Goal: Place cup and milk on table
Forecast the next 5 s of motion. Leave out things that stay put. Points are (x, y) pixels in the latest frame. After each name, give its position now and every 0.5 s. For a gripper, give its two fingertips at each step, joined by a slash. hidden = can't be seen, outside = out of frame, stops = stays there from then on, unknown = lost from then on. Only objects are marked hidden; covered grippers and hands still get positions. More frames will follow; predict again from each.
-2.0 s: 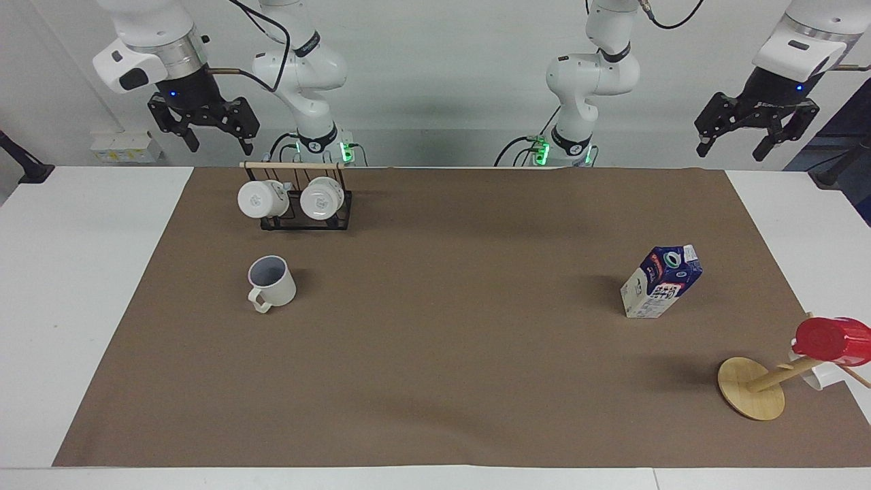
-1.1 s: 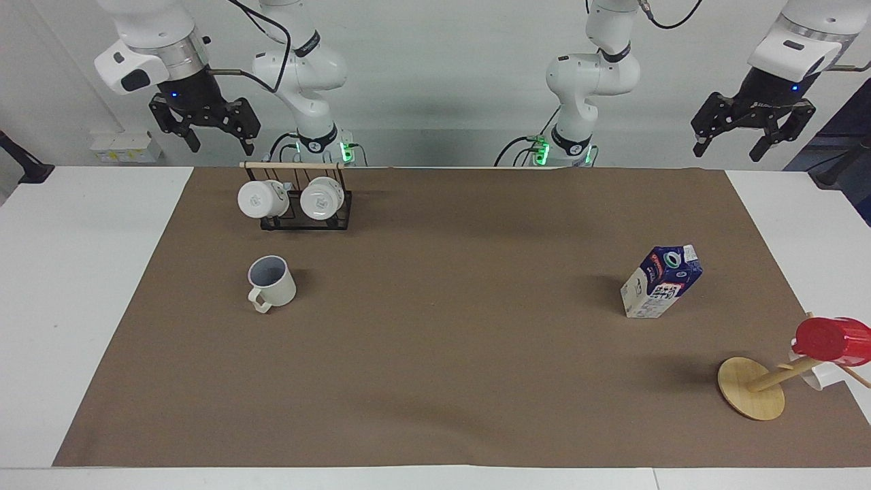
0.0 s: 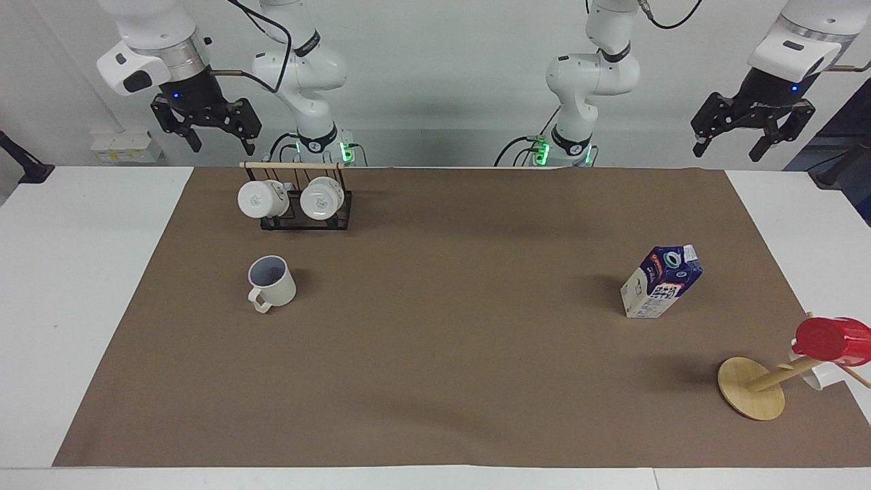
white mug: (272, 282) (272, 282) (272, 282) (272, 282) (272, 282) (272, 282) (272, 282) (273, 287) (289, 274) (351, 261) (385, 261)
robot's right gripper: (198, 148)/(248, 151) (199, 148)/(249, 151) (208, 171)/(256, 175) (249, 225)/(292, 229) (265, 270)/(304, 274) (268, 280)/(306, 284) (277, 285)/(300, 288) (289, 288)/(291, 289) (303, 275)/(305, 275) (368, 261)/(369, 261) (401, 263)/(403, 263)

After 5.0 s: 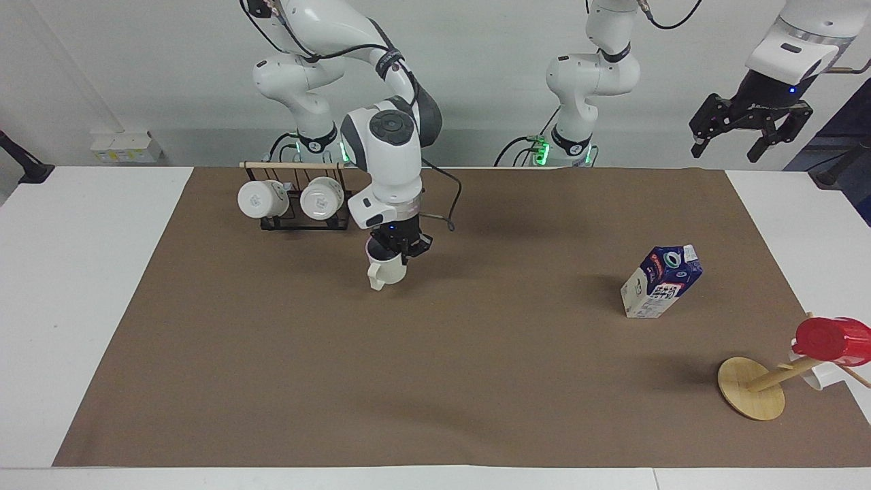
white mug: (386, 261) (408, 267) (417, 267) stops
robot's left gripper: (701, 154)/(753, 157) (700, 153)/(752, 156) (699, 153)/(751, 156) (699, 153)/(751, 156) (699, 153)/(751, 157) (698, 220)/(749, 222) (692, 271)/(740, 272) (681, 284)/(727, 285) (670, 289)/(714, 290) (668, 289)/(712, 291) (660, 286)/(703, 288)
robot's right gripper: (402, 263)/(404, 263) (425, 269)/(426, 269) (431, 268)/(433, 269) (429, 265)/(444, 268) (404, 248)/(443, 254) (341, 218)/(384, 221) (263, 209)/(308, 213) (226, 186)/(275, 189) (216, 147)/(266, 151) (213, 138)/(264, 142) (203, 135)/(254, 139)

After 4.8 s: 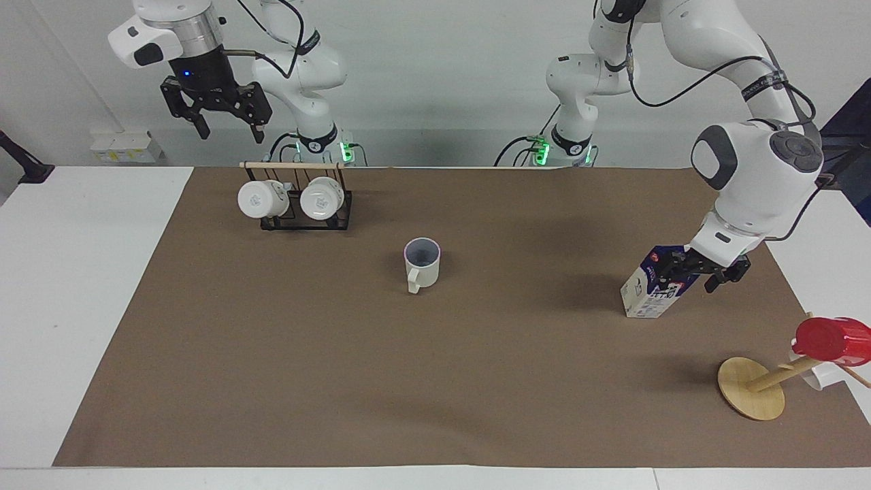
blue and white milk carton: (660, 282) (660, 282) (659, 283) (657, 286) (612, 288) (525, 283) (486, 272) (483, 271) (475, 268) stops
robot's left gripper: (665, 288)/(709, 290) (660, 284)/(702, 285) (649, 280)/(690, 281) (655, 277)/(680, 277) (616, 280)/(639, 281) (520, 270)/(540, 270) (476, 260)/(496, 261) (475, 261)/(493, 261) (463, 256)/(481, 257) (452, 251)/(488, 254) (537, 230)/(582, 233)

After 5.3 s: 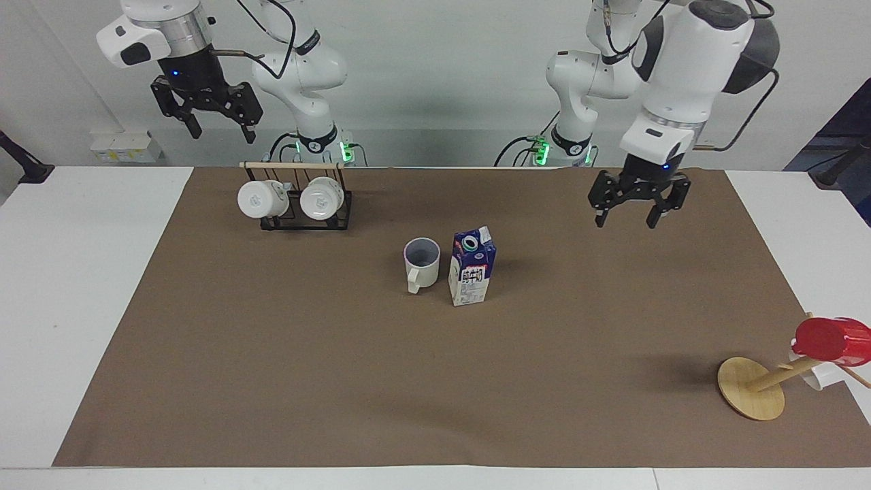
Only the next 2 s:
robot's left gripper: (604, 225)/(652, 226) (672, 209)/(723, 208) (692, 200)/(743, 199) (689, 185)/(740, 185) (688, 179)/(739, 180)

